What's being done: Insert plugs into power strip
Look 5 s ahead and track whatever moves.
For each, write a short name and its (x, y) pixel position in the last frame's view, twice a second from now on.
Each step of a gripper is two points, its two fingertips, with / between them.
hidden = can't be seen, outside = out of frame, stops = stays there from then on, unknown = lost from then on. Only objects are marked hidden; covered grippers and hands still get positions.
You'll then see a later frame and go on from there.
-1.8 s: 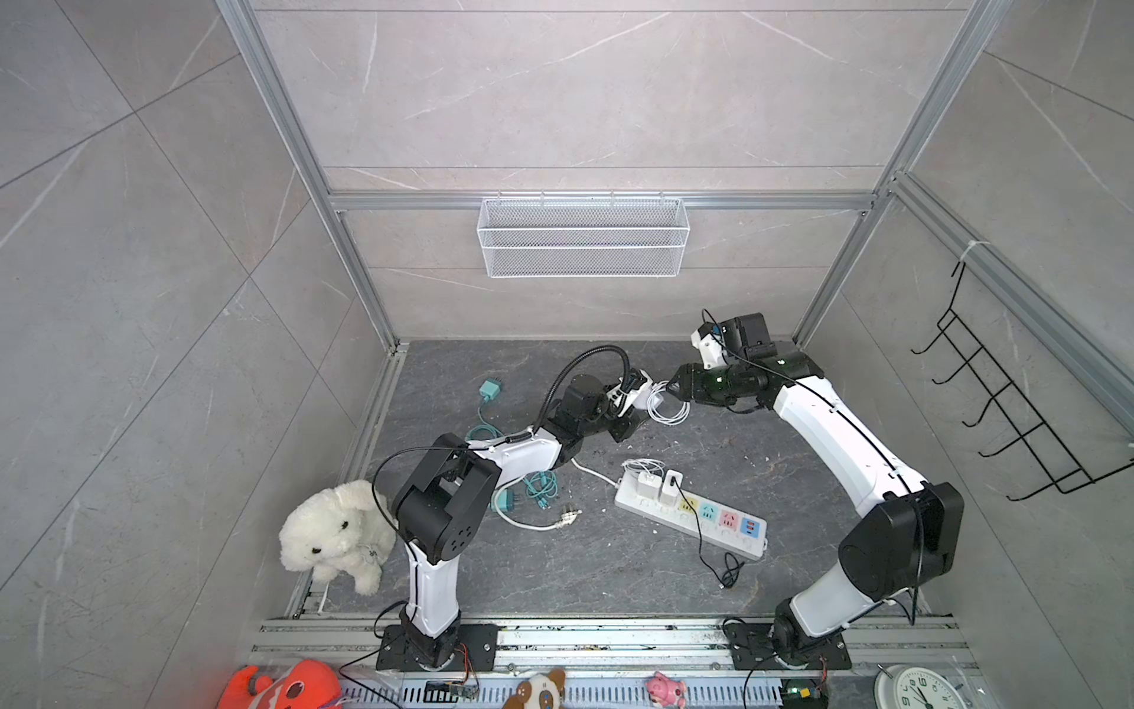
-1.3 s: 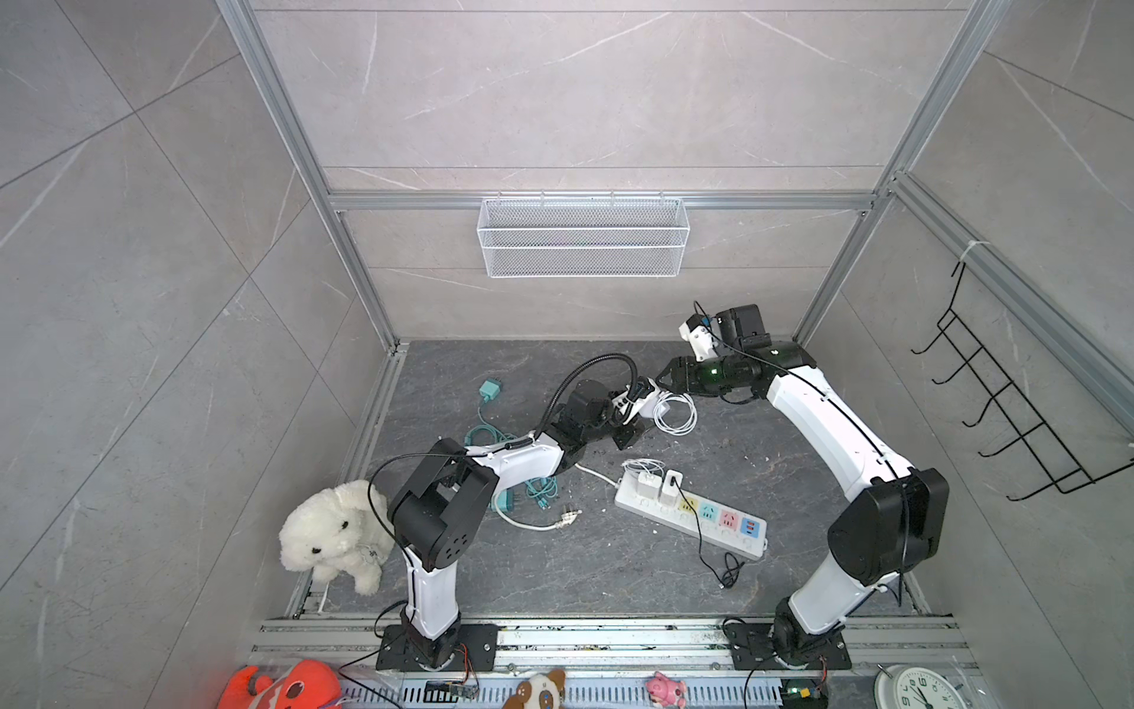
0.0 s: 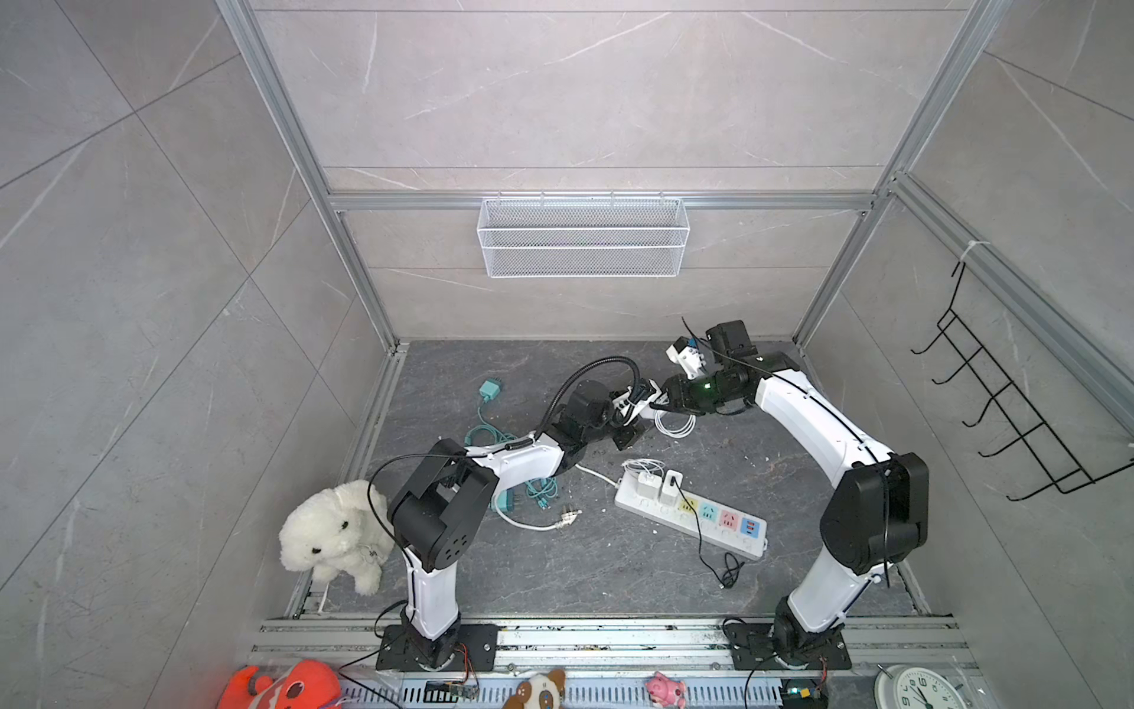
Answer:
white charger with coiled cable: (656, 411) (654, 411) (687, 402) (737, 459) (732, 498) hidden (700, 534) (698, 531) (695, 529) stops
robot's left gripper: (647, 403)/(659, 423) (643, 399)/(660, 425) (619, 383)/(643, 411) (576, 409)/(605, 427) (563, 436)/(594, 449) (566, 443)/(596, 456) (569, 443)/(600, 456) (562, 442)/(594, 454) (561, 443)/(593, 455) (556, 440)/(590, 450) (545, 437)/(581, 445)
robot's right gripper: (650, 405)/(663, 407) (652, 407)/(661, 408) (684, 397)/(695, 399) (737, 451)/(752, 454) (730, 496)/(746, 499) (715, 502)/(732, 503) (699, 522)/(715, 522) (638, 519)/(653, 518) (683, 517)/(700, 515) (686, 510)/(703, 509) (683, 503)/(699, 505)

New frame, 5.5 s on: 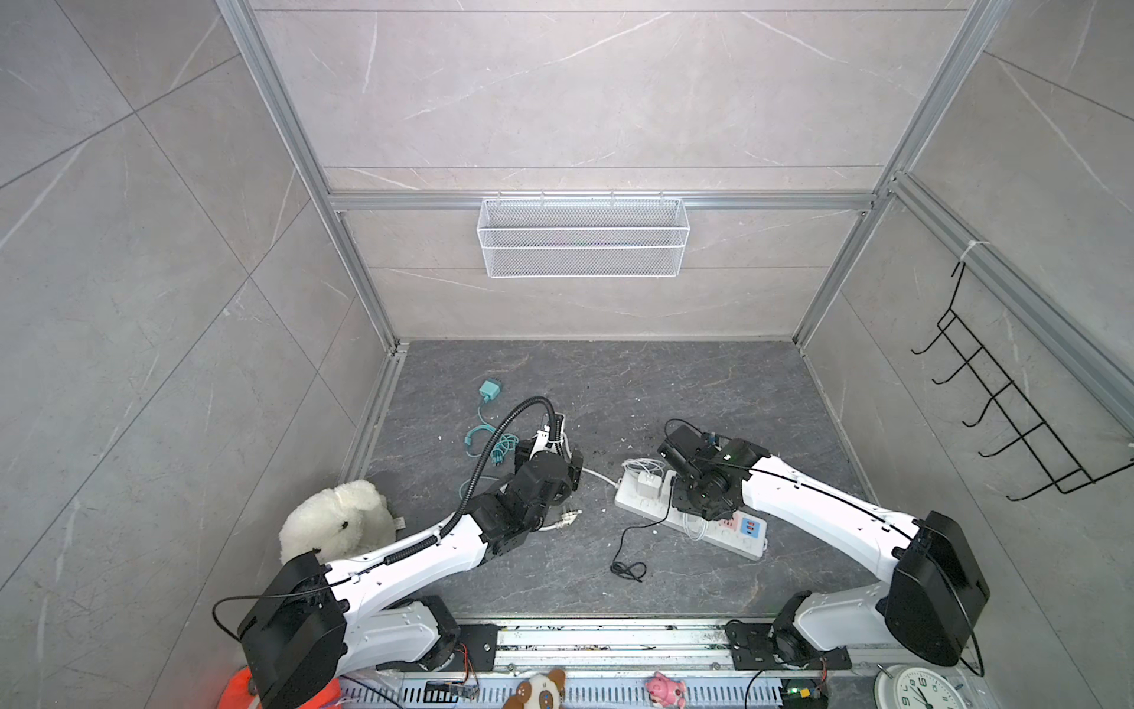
white charger with coiled cable: (698, 516) (703, 515) (704, 514) (698, 516) (694, 519) (686, 522) (685, 520) (685, 513) (683, 497) (680, 476) (676, 457)
white power strip: (691, 514) (691, 514) (691, 514) (691, 514) (691, 514) (692, 510) (694, 504) (694, 499) (691, 486) (683, 468) (676, 452)
robot's left gripper: (540, 439)/(576, 448) (539, 441)/(575, 449) (539, 442)/(575, 451) (538, 444)/(574, 453) (536, 445)/(572, 455) (526, 440)/(564, 447) (522, 443)/(560, 451) (519, 443)/(557, 451) (517, 446)/(555, 454) (510, 445)/(549, 452) (506, 454)/(545, 460)
robot's right gripper: (687, 502)/(702, 505) (688, 499)/(703, 503) (695, 498)/(710, 503) (689, 500)/(705, 504) (688, 501)/(703, 506) (683, 513)/(698, 518) (685, 506)/(699, 511) (684, 506)/(699, 510) (683, 491)/(697, 495) (678, 474)/(691, 476) (669, 457)/(683, 459)

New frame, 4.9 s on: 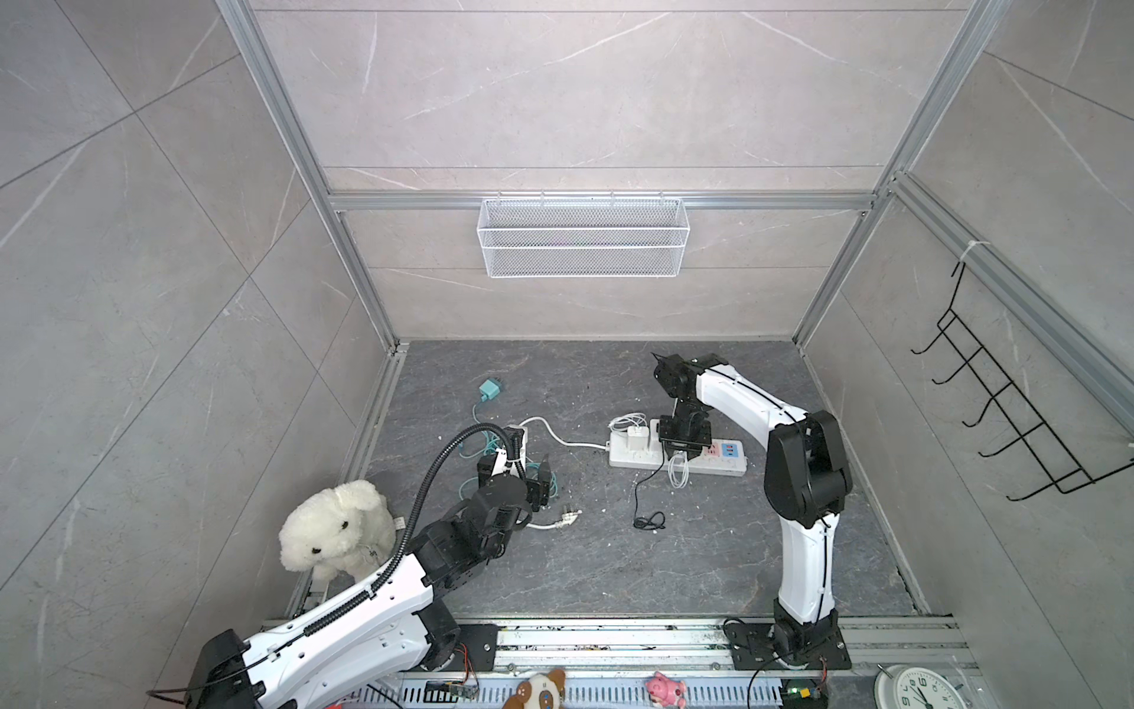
white charger with coiled cable: (677, 459) (672, 447) (668, 440) (663, 431) stops
white power strip: (677, 454) (672, 445) (668, 440) (661, 431) stops
robot's right gripper: (671, 459)/(684, 461) (665, 449)/(678, 450) (663, 444)/(676, 444) (655, 433)/(668, 434) (655, 433)/(668, 433) (649, 426)/(668, 427) (651, 425)/(670, 427) (654, 420)/(670, 421) stops

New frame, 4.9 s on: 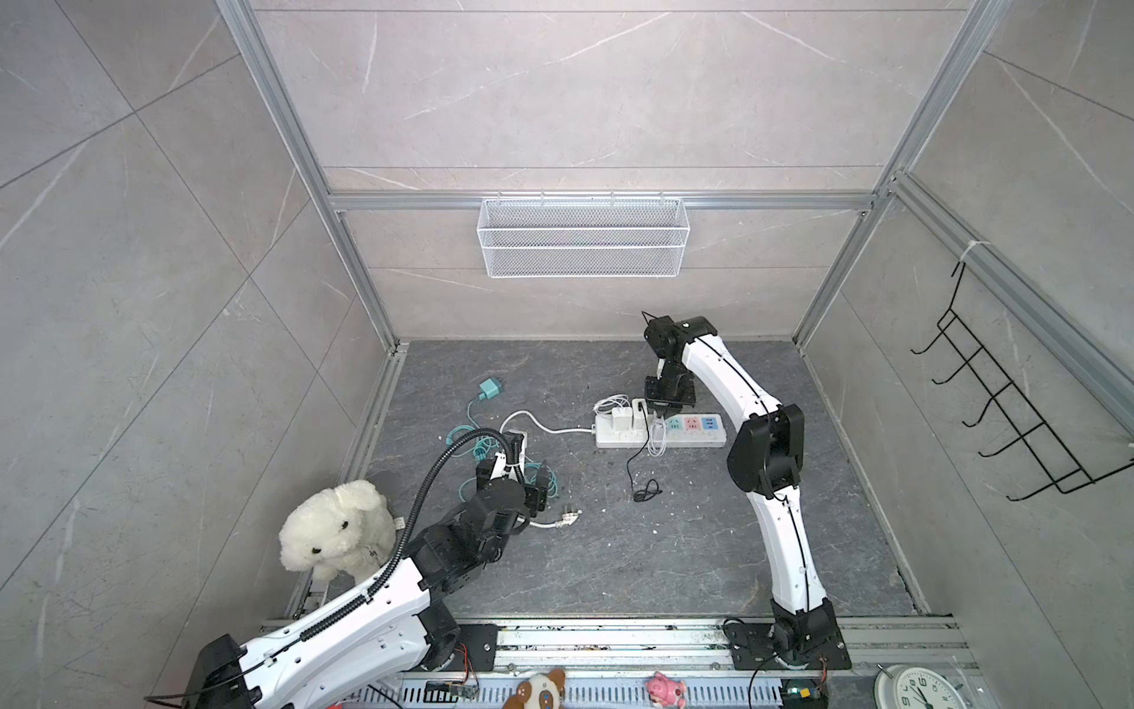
teal charger with cable: (489, 390) (489, 390) (489, 390) hidden hidden hidden hidden hidden hidden (509, 411) (544, 399)
robot's left gripper: (505, 455)/(544, 463) (493, 453)/(533, 458) (485, 450)/(530, 454) (459, 417)/(497, 415) (460, 392)/(493, 395) (474, 386)/(504, 393) (474, 381)/(502, 388) (481, 380)/(503, 386) (490, 389)/(507, 392) (501, 410)/(518, 408) (540, 390)/(556, 383)
robot's right gripper: (658, 419)/(663, 419) (649, 415)/(663, 416) (657, 405)/(673, 407) (691, 414)/(710, 416) (691, 450)/(708, 452) (692, 457)/(709, 458) (695, 458)/(712, 460) (694, 458)/(711, 460) (695, 456)/(711, 458) (679, 458)/(693, 460) (662, 452)/(673, 455)

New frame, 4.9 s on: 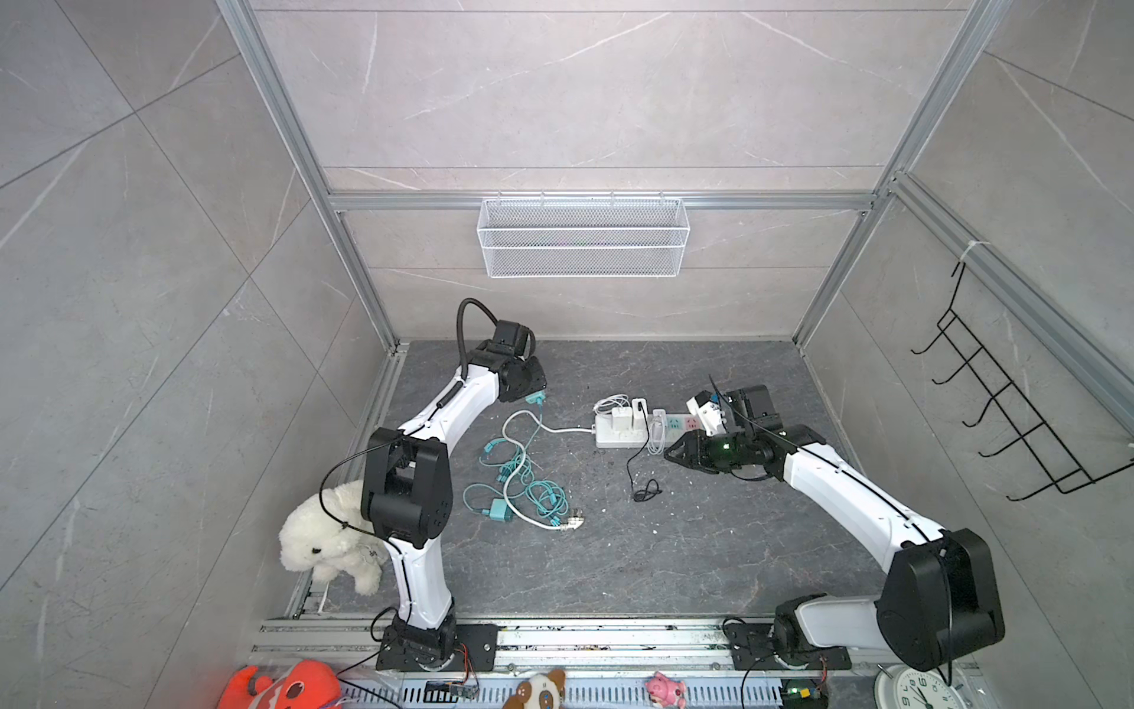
teal charger with cable: (535, 397) (579, 406) (600, 401) (601, 388) (600, 389) (593, 395) (582, 418) (572, 441) (568, 454) (571, 448) (574, 439)
robot's left gripper: (527, 389)/(543, 382) (567, 400)/(581, 389) (589, 399)/(599, 386) (587, 388)/(596, 374) (586, 389)/(594, 375) (575, 390)/(583, 376) (556, 435)/(565, 422) (542, 452)/(556, 440) (556, 449)/(569, 436) (559, 448)/(570, 434) (560, 441)/(571, 427)
robot's right gripper: (664, 455)/(675, 458) (635, 450)/(646, 451) (600, 439)/(611, 438) (594, 417)/(610, 415) (595, 413)/(613, 409) (596, 422)/(612, 417) (599, 439)/(615, 434) (598, 444)/(614, 438) (590, 457)/(603, 449) (578, 458)/(592, 450) (565, 451)/(578, 443)

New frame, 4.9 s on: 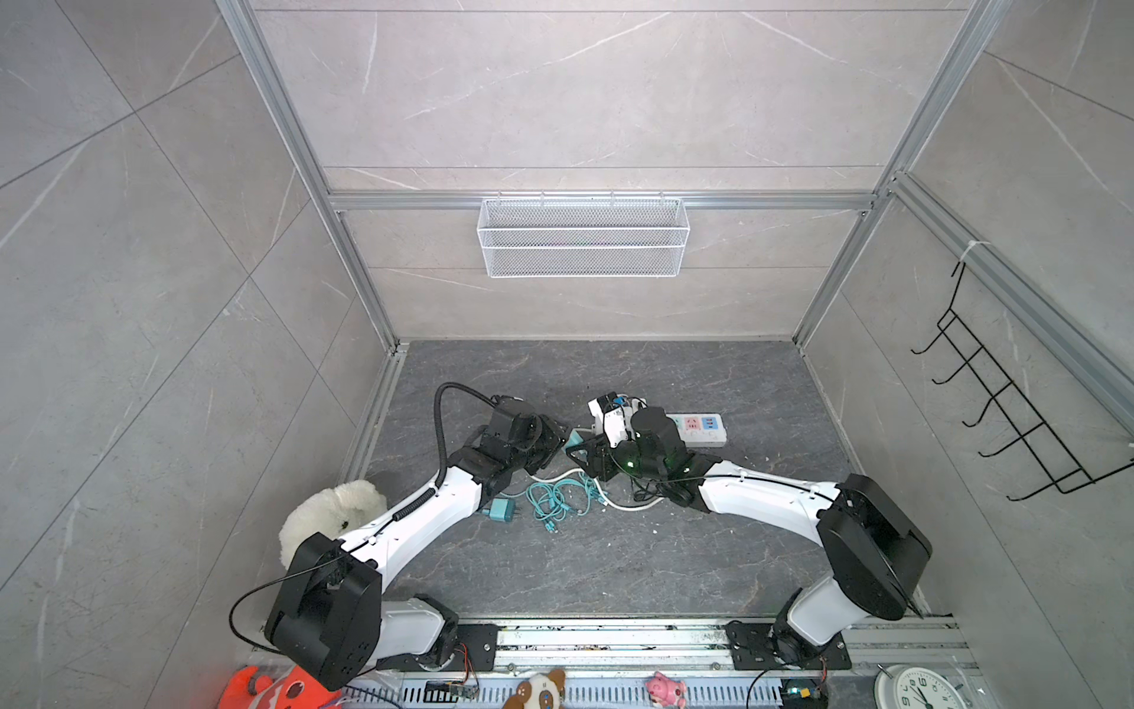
teal charger with cable: (574, 440) (572, 437) (574, 436) (589, 441) (611, 450) (620, 459) (631, 450) (631, 453) stops
robot's left gripper: (560, 442)/(571, 428) (561, 439)/(571, 425) (559, 437)/(569, 423) (544, 412)/(572, 402) (569, 446)/(598, 463) (591, 442)/(613, 470) (608, 457)/(623, 490) (606, 450)/(618, 484) (605, 439)/(617, 473) (614, 446)/(622, 477) (615, 449)/(623, 480)
robot's right gripper: (566, 452)/(580, 444) (562, 449)/(574, 443) (563, 444)/(571, 440) (588, 460)/(598, 456) (613, 461)/(622, 459) (624, 468)/(633, 466) stops

